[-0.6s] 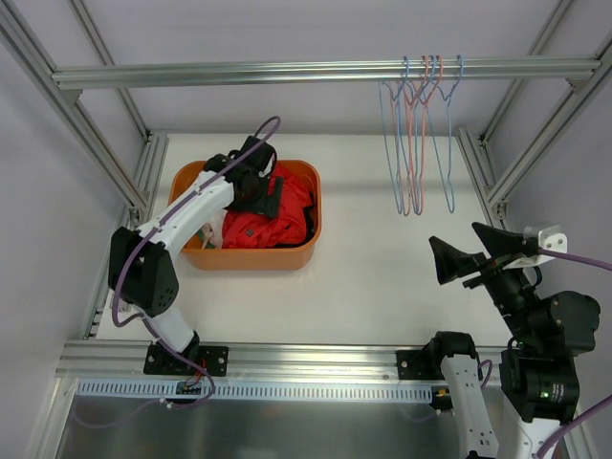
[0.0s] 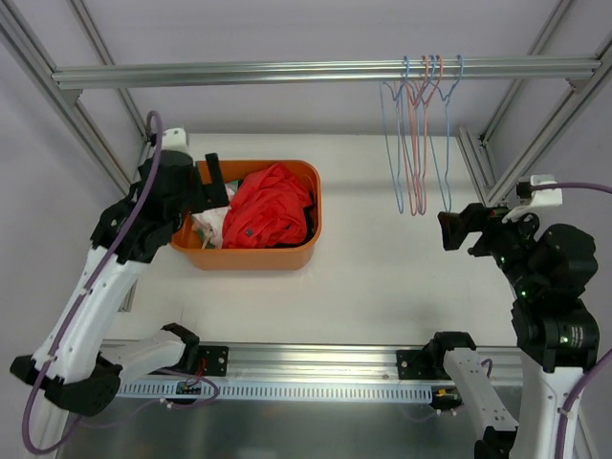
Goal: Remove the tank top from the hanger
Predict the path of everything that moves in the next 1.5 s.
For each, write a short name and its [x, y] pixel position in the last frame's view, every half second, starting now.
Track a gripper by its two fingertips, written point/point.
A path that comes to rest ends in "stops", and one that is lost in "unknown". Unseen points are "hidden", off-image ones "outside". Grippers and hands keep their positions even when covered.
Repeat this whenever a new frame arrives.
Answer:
robot's left gripper: [181, 192]/[222, 186] [157, 231]/[199, 224] [155, 246]/[195, 238] [142, 248]/[181, 234]
robot's right gripper: [442, 213]/[483, 210] [451, 245]/[496, 243] [452, 256]/[496, 256] [455, 254]/[500, 255]

